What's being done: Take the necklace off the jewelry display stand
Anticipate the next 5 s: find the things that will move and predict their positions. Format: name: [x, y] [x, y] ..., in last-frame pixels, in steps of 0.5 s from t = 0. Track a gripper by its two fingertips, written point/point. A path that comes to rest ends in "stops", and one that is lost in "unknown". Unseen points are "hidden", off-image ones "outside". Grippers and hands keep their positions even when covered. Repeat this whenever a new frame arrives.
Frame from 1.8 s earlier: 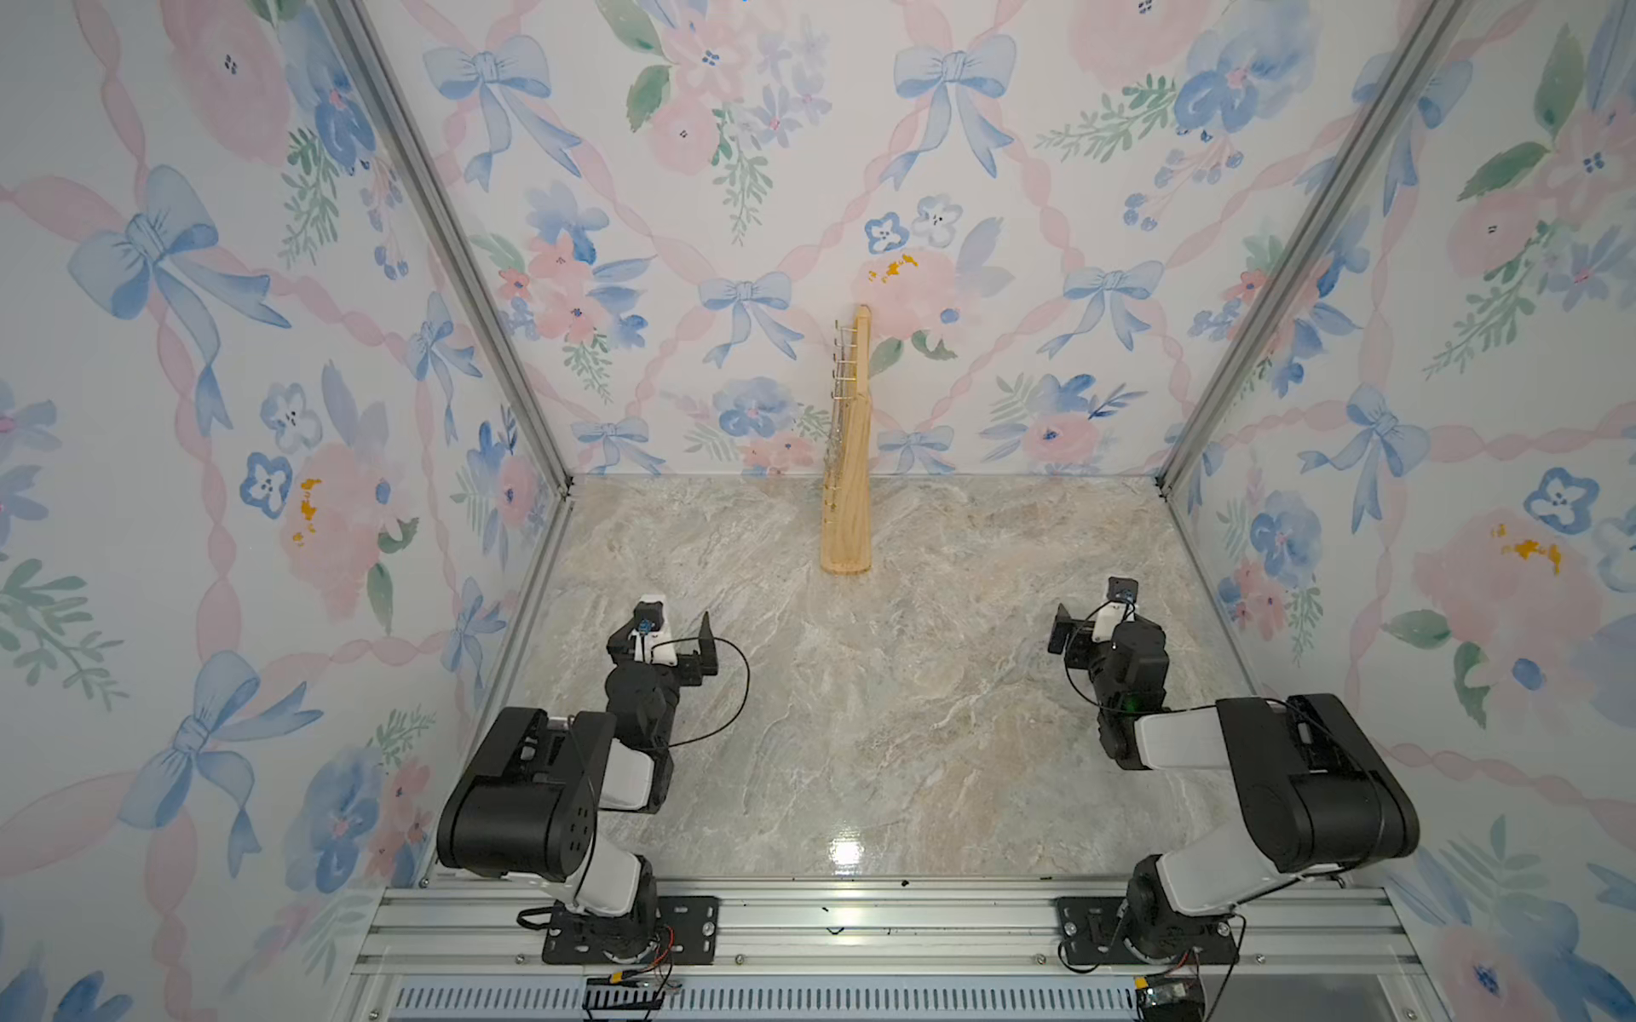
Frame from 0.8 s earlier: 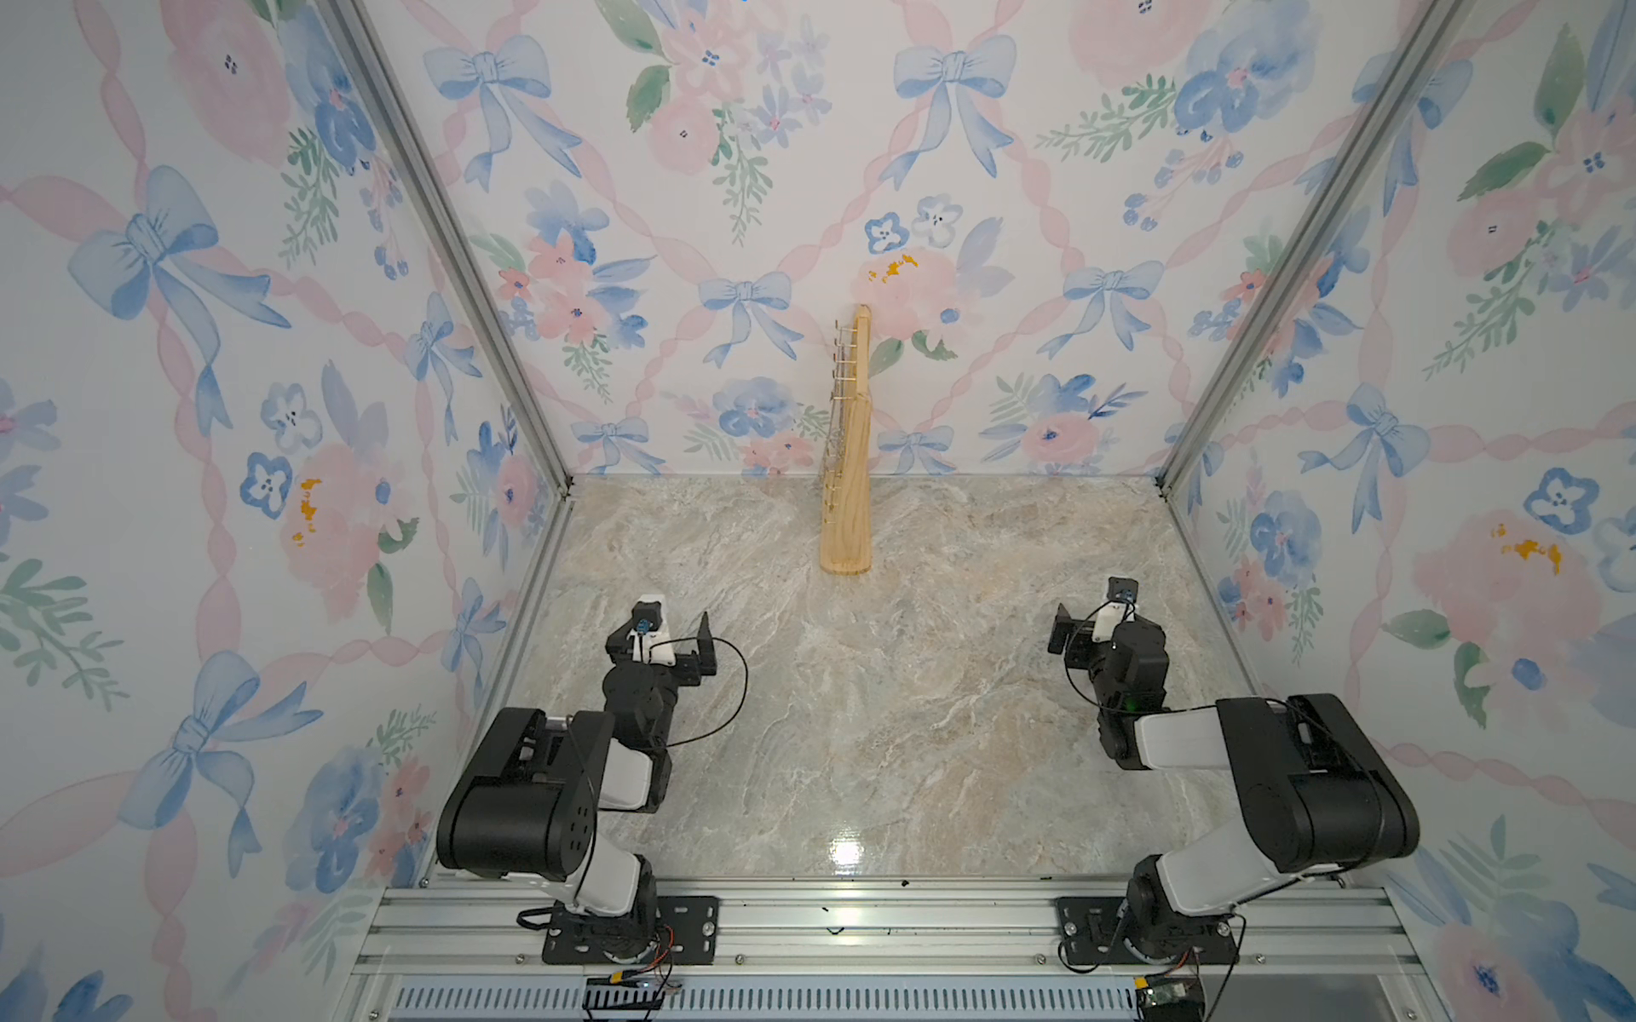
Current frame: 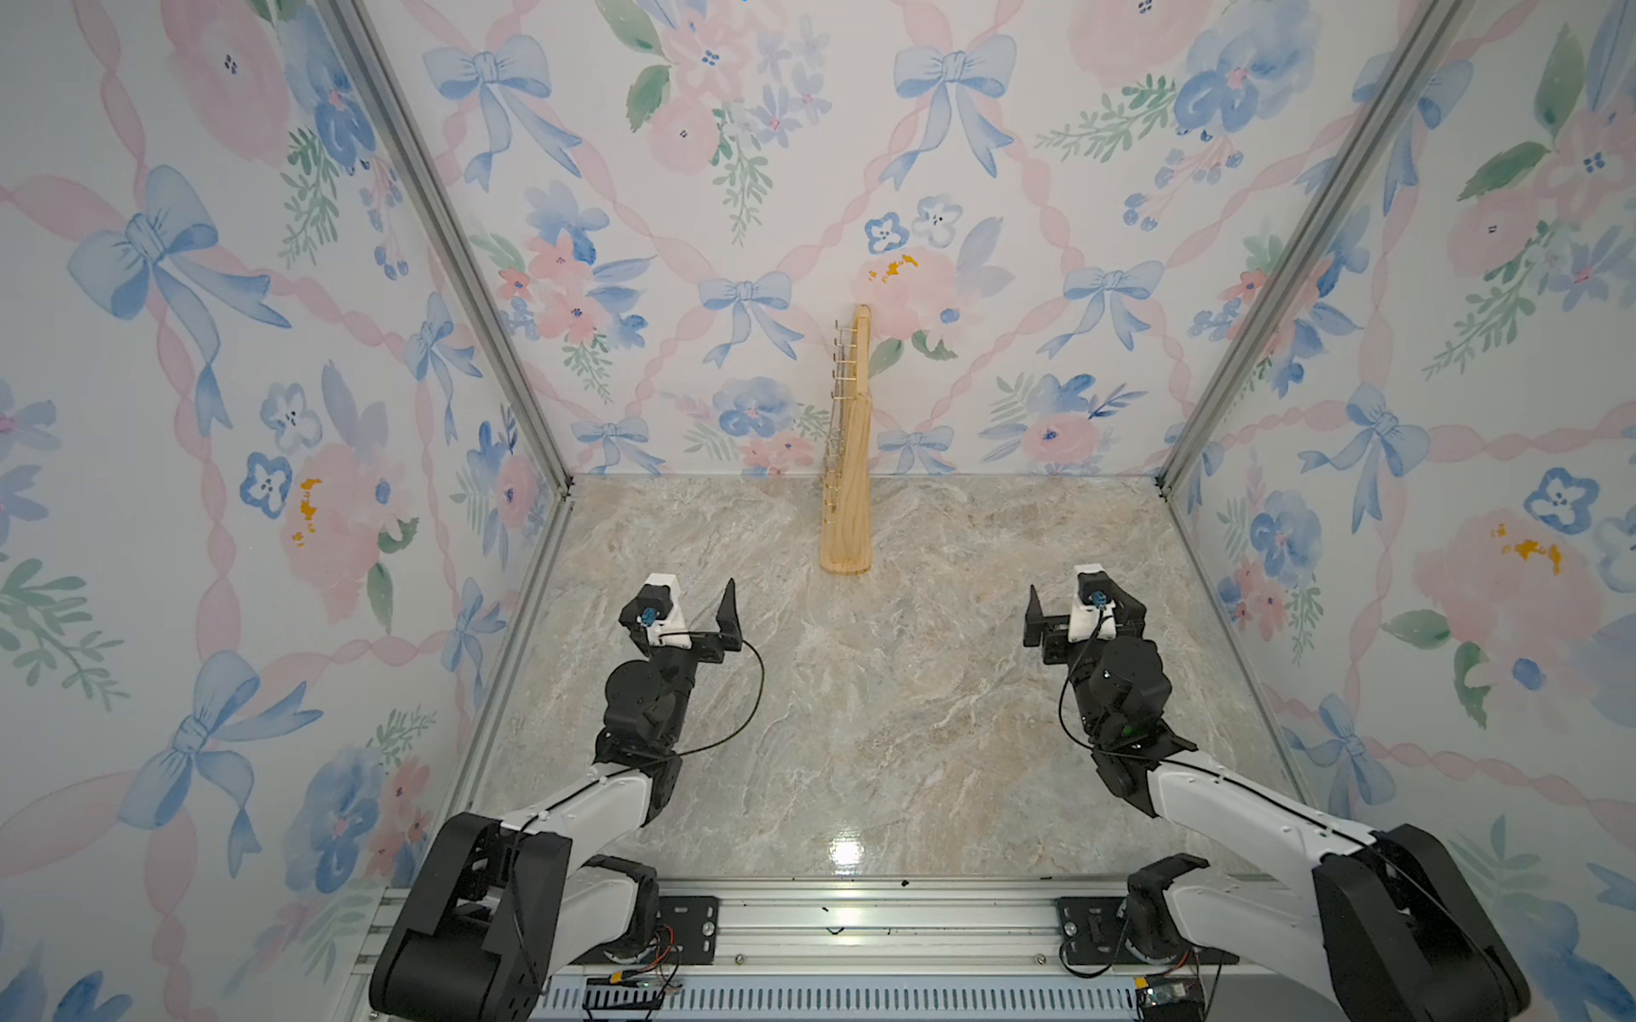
robot's left gripper: [665, 576]/[733, 583] [694, 550]/[747, 550] [705, 558]/[756, 551] [717, 548]/[758, 538] [779, 552]/[823, 542] [782, 550]/[816, 545] [802, 546]/[828, 543] [823, 553]/[848, 550] [851, 562]/[880, 560] [869, 566]/[904, 565] [838, 585]/[889, 587]
robot's right gripper: [1033, 589]/[1105, 583] [1118, 587]/[1169, 626] [1031, 599]/[1086, 628] [945, 642]/[1004, 647] stops

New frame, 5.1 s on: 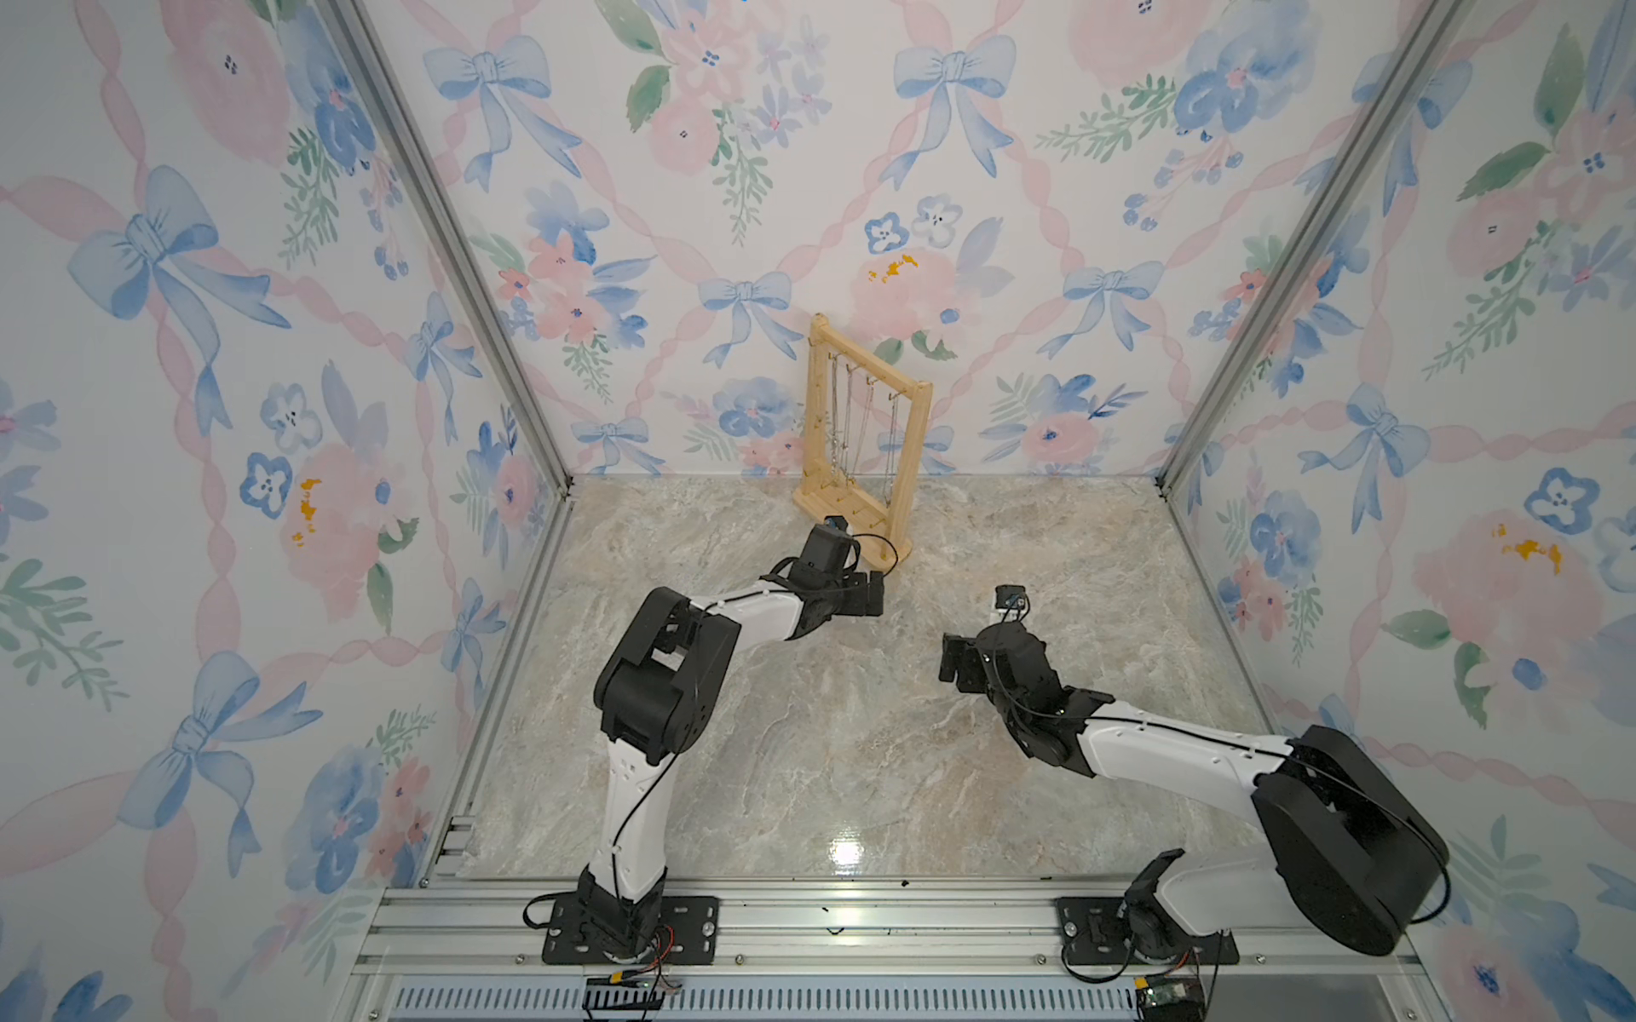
wooden jewelry display stand: [862, 452] [862, 452] [862, 452] [862, 452] [862, 452] [862, 452] [862, 452] [865, 453] [872, 455] [885, 458] [901, 462]
robot's left gripper: [830, 587]/[883, 589] [756, 524]/[813, 516] [744, 441]/[788, 440] [779, 463]/[809, 468] [791, 434]/[818, 442] [800, 427]/[824, 434] [804, 420]/[826, 426] [813, 421]/[829, 425] [821, 423]/[831, 427] [830, 438]/[839, 441] [836, 444]/[843, 447]

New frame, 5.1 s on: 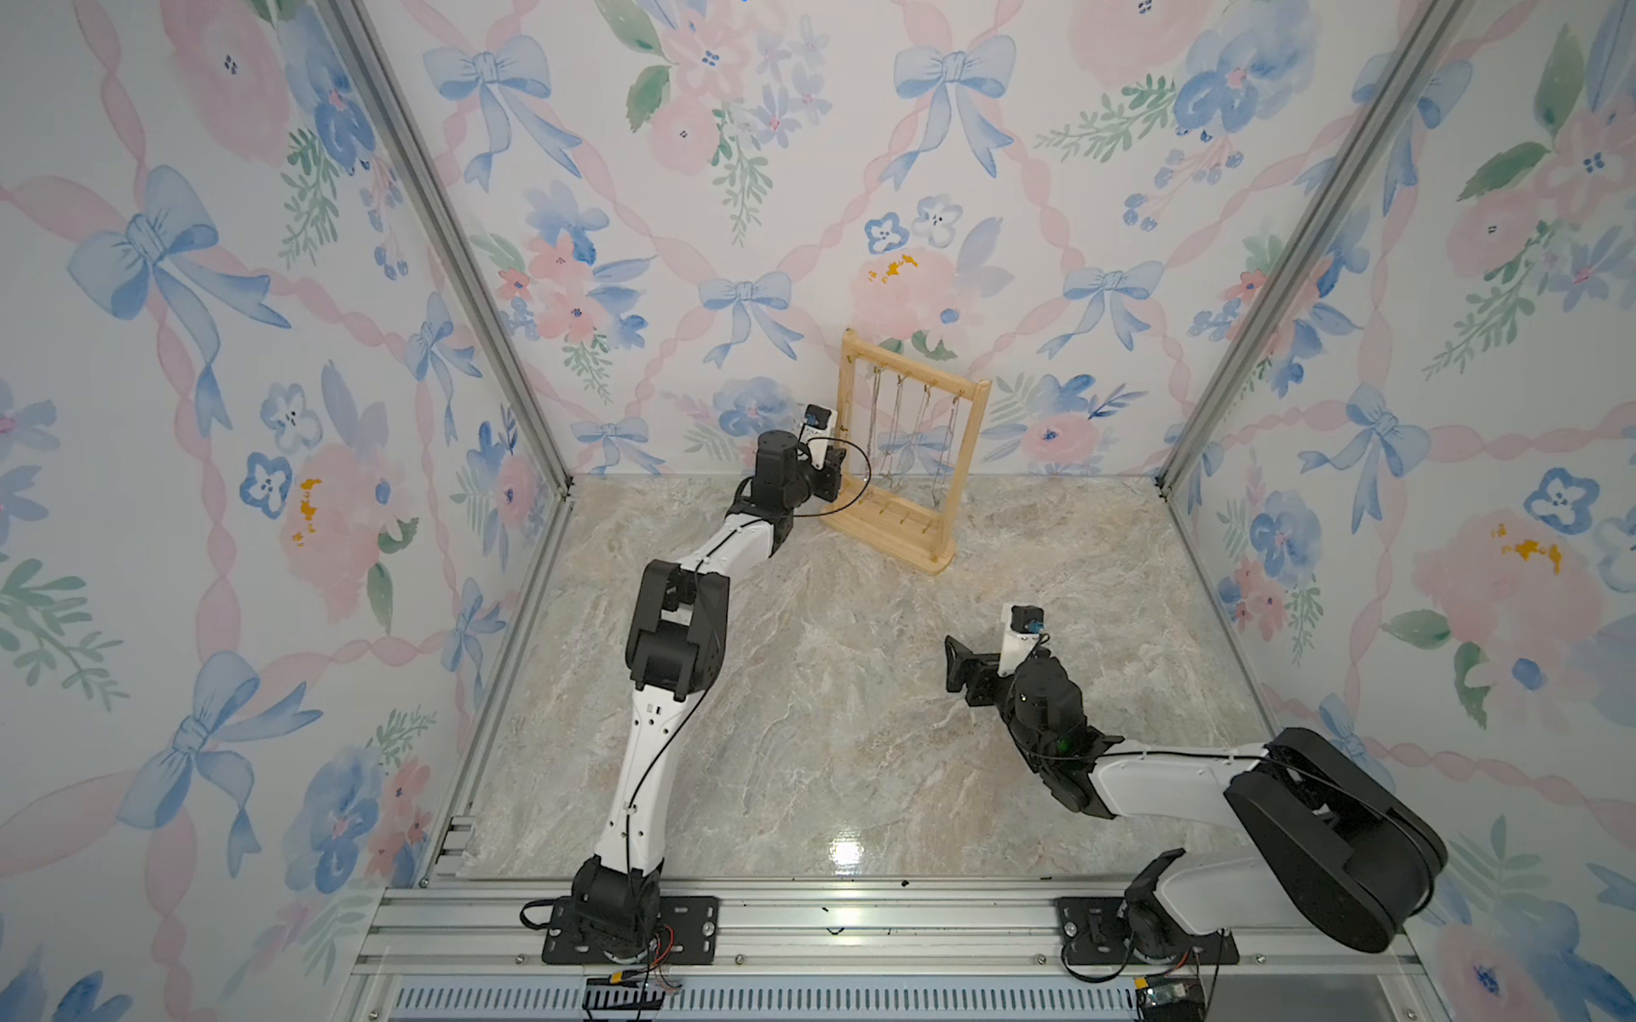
wooden jewelry display stand: [905, 462] [912, 471] [909, 479] [895, 488] [881, 497] [881, 498] [884, 498] [892, 493] stops
thin chain necklace: [856, 422] [863, 428] [859, 438] [842, 451] [825, 463] [825, 469] [828, 473] [838, 468] stops
robot's left gripper: [840, 448]/[846, 451] [846, 459]/[853, 461] [848, 469]/[854, 472] [831, 486]/[838, 488] [815, 499]/[822, 500] [811, 504]/[819, 505] [812, 507]/[819, 507] [818, 505]/[826, 505] [824, 500]/[832, 500] stops

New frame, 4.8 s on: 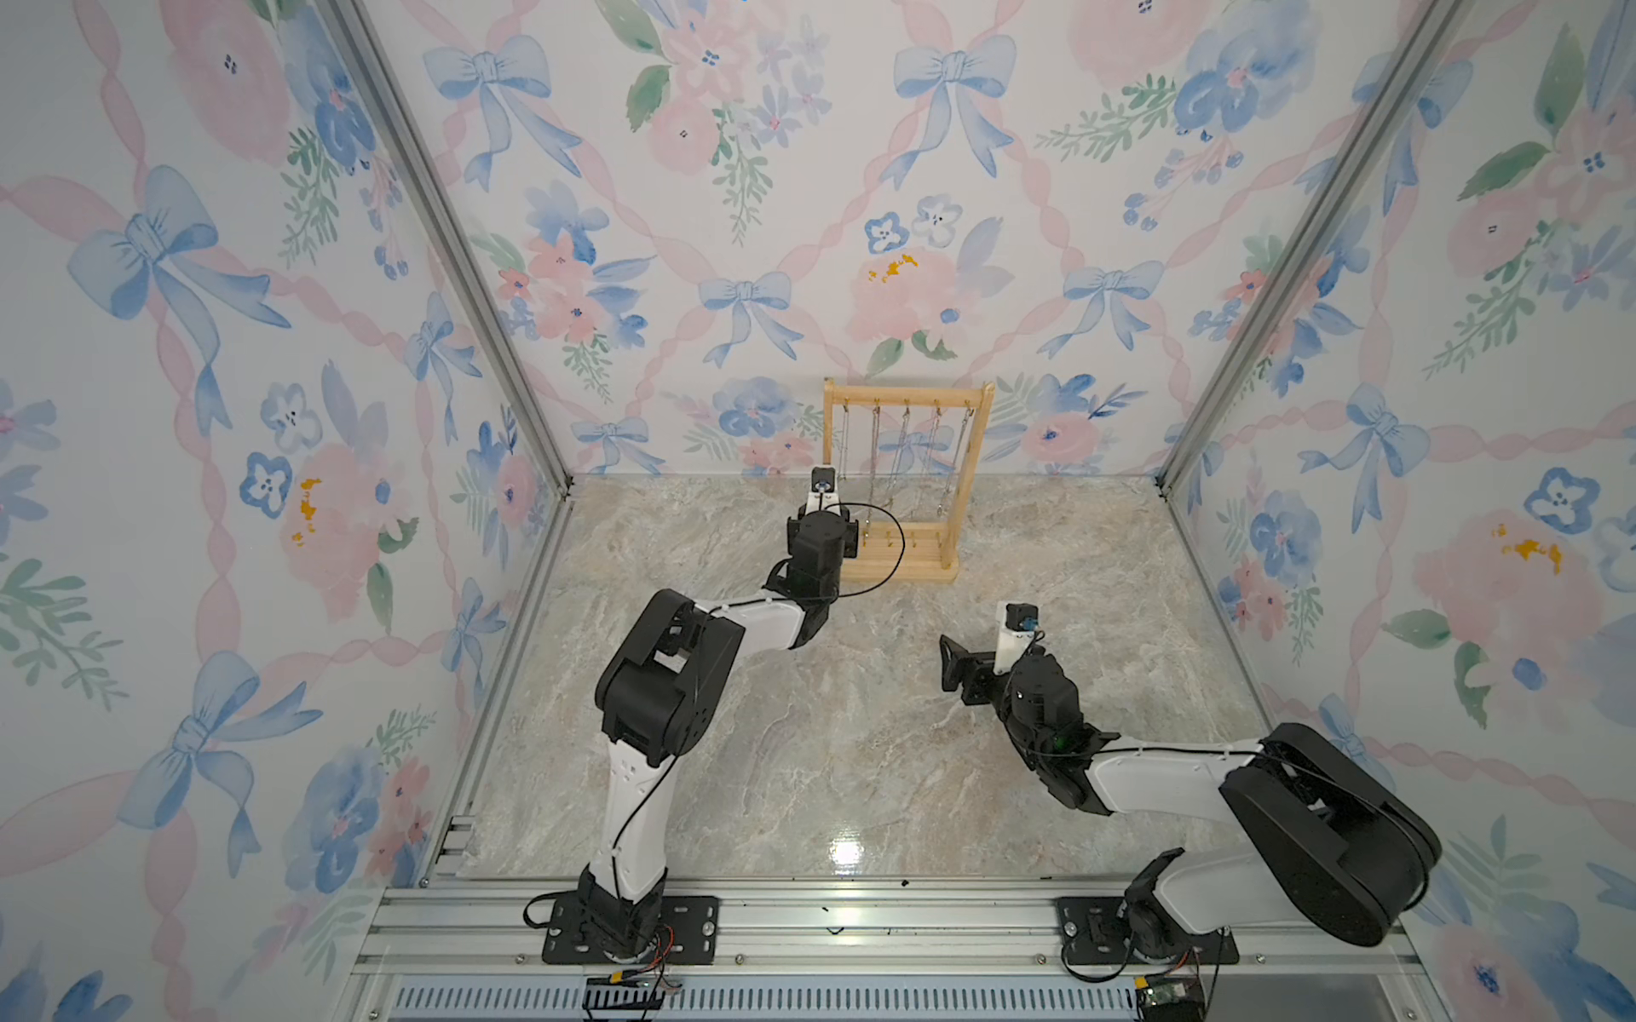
robot's left gripper: [819, 497]/[838, 498] [805, 499]/[842, 503] [768, 531]/[831, 538] [772, 534]/[836, 548] [767, 559]/[831, 575] [756, 570]/[820, 575] [740, 566]/[804, 567] stops
robot's right gripper: [942, 639]/[997, 636] [942, 639]/[997, 636] [943, 635]/[998, 633] [954, 640]/[998, 643] [955, 619]/[984, 618] [882, 515]/[896, 512] [847, 465]/[862, 465] [840, 442]/[857, 442] [836, 431]/[852, 430] [838, 421]/[842, 420] [835, 423]/[836, 423]

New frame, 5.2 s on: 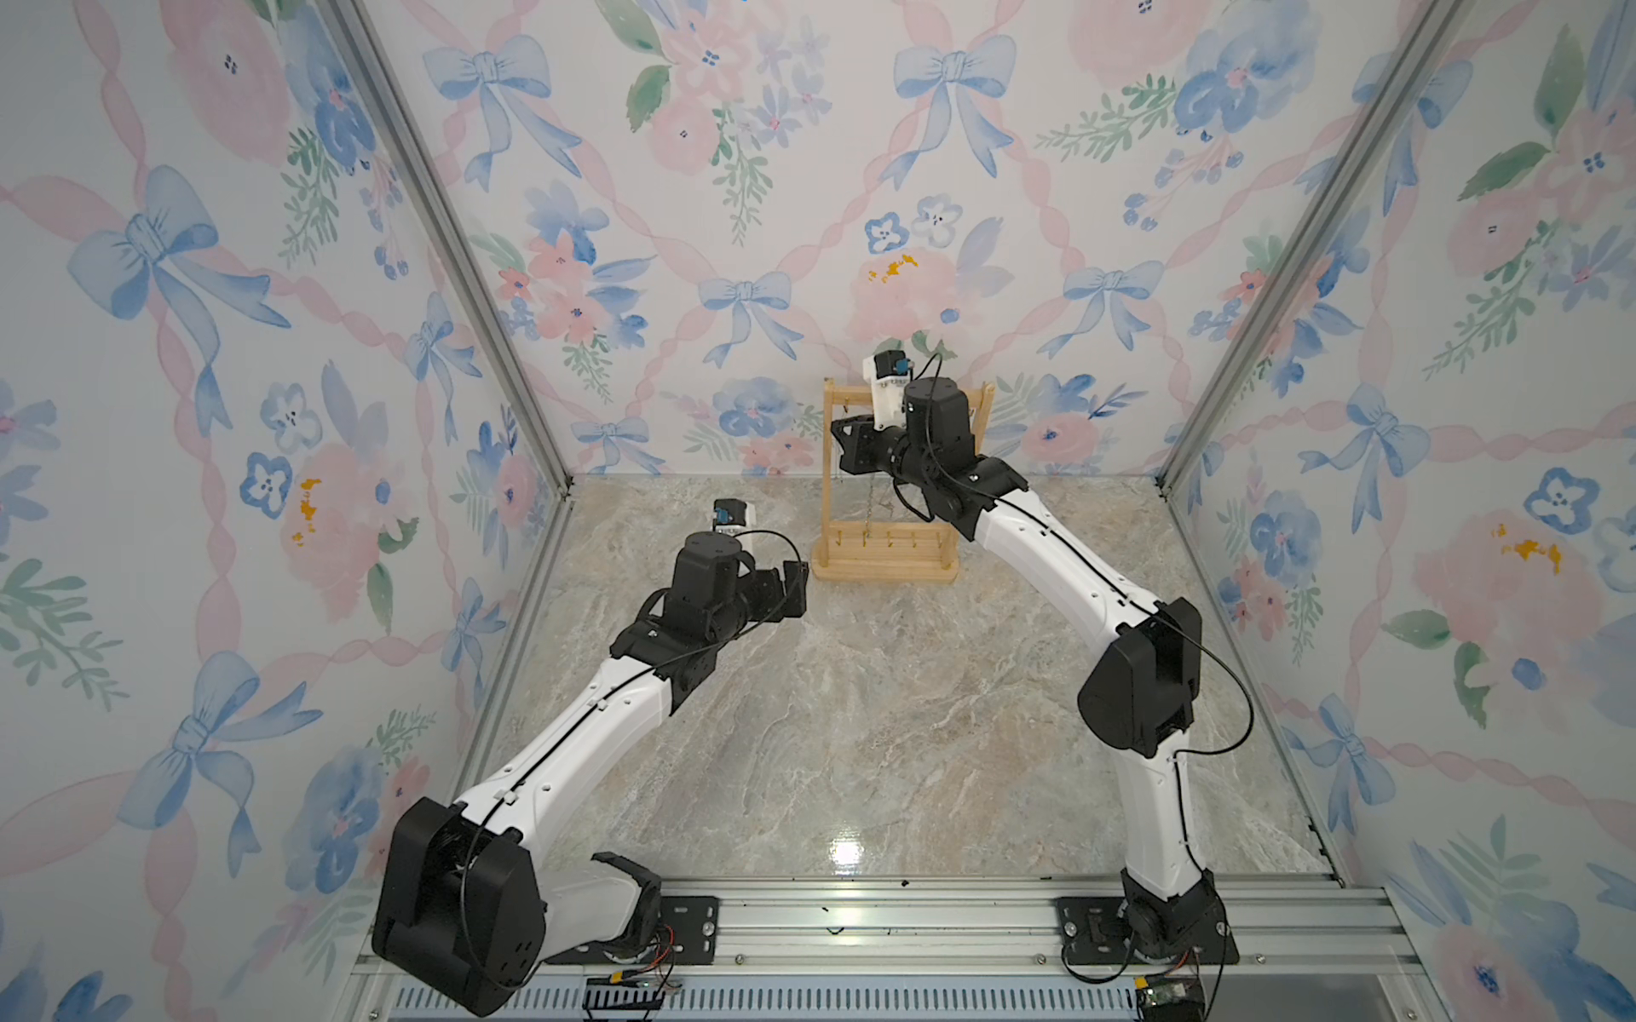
thin chain necklace: [844, 462] [838, 462] [836, 448] [848, 473] [896, 545] [945, 615] [968, 643] stops
robot's left gripper: [743, 567]/[806, 567] [743, 567]/[806, 567] [743, 566]/[805, 566] [746, 555]/[809, 558] [826, 552]/[874, 591] [894, 593]/[932, 652] [927, 638]/[963, 690] [930, 628]/[958, 674] [959, 609]/[977, 648] [971, 624]/[980, 647] [975, 639]/[979, 649]
robot's right gripper: [832, 425]/[833, 424] [829, 418]/[831, 418] [831, 403]/[832, 403] [842, 419]/[843, 419] [902, 492]/[903, 492] [957, 591]/[957, 590] [973, 600]/[974, 599] stops

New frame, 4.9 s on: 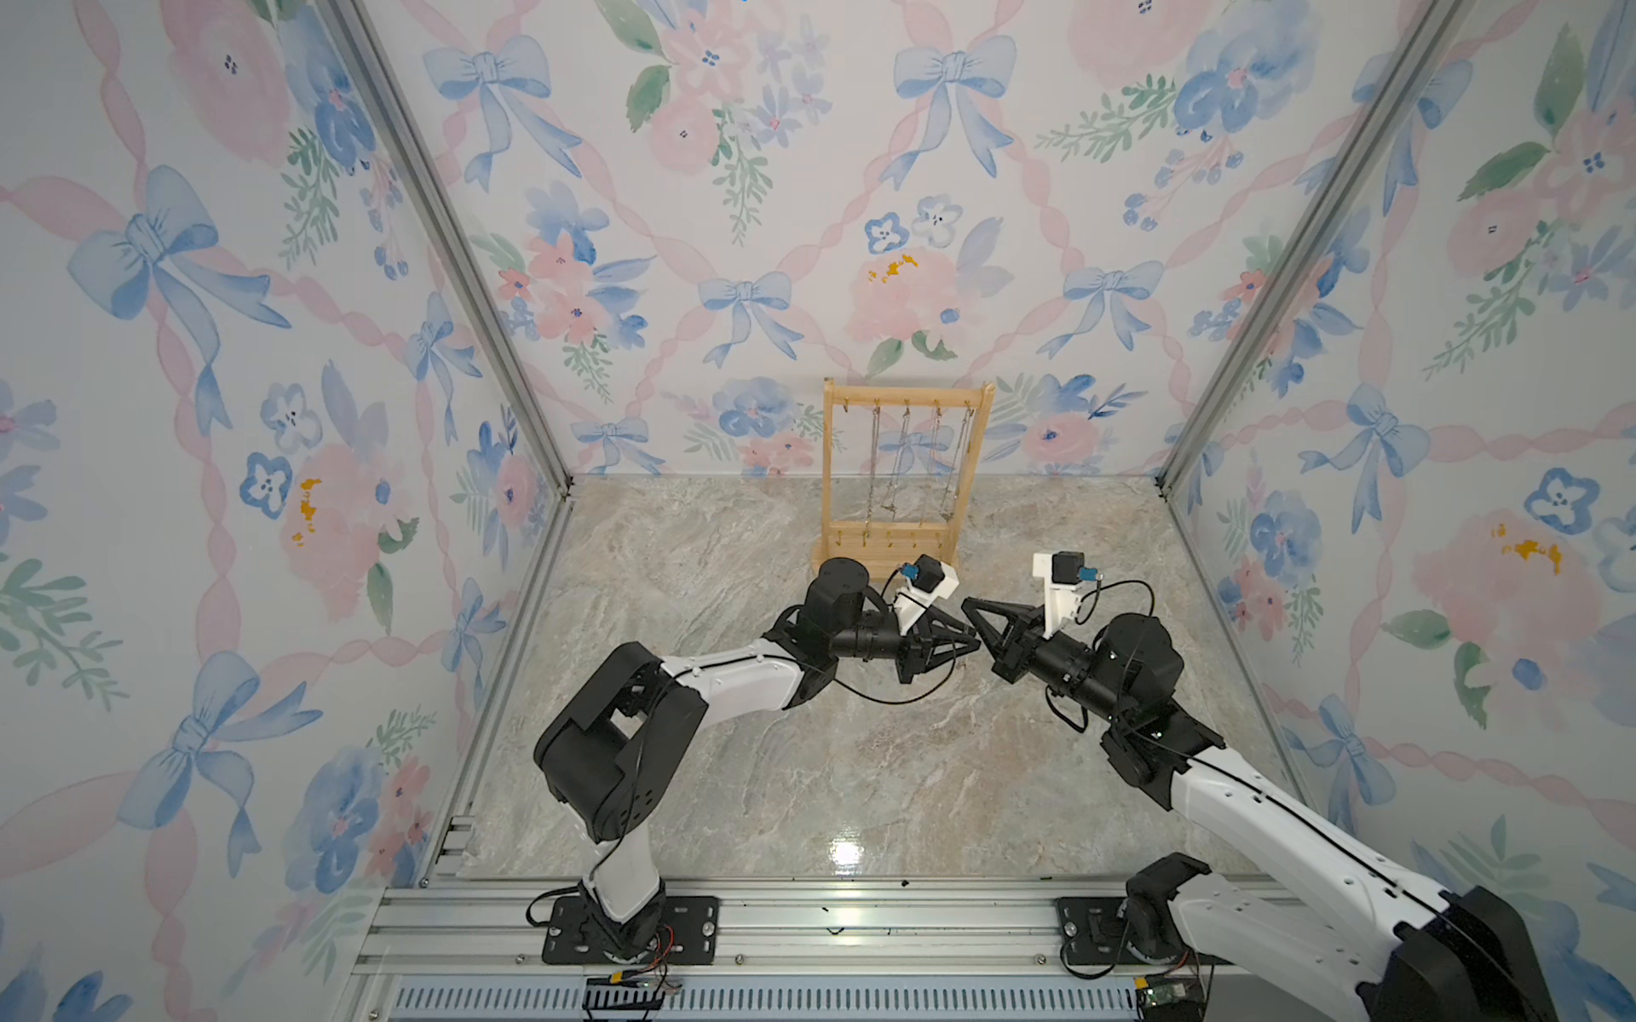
thin chain necklace: [964, 639] [964, 639] [896, 673] [827, 707] [779, 732] [770, 740] [769, 741] [772, 735] [772, 733] [772, 733] hidden
robot's left gripper: [975, 636]/[979, 647] [976, 649]/[977, 650] [940, 681]/[941, 682] [841, 725]/[842, 726] [789, 749]/[790, 749] [775, 766]/[776, 766] [770, 762]/[771, 762] [768, 763]/[774, 762] [764, 764]/[774, 764] [768, 748]/[779, 748] [777, 746]/[783, 746]
robot's right gripper: [964, 603]/[964, 603] [963, 605]/[964, 605] [919, 639]/[920, 639] [830, 690]/[830, 689] [775, 705]/[776, 704] [769, 721]/[769, 721] [767, 720]/[768, 720] [772, 713]/[773, 712] stops

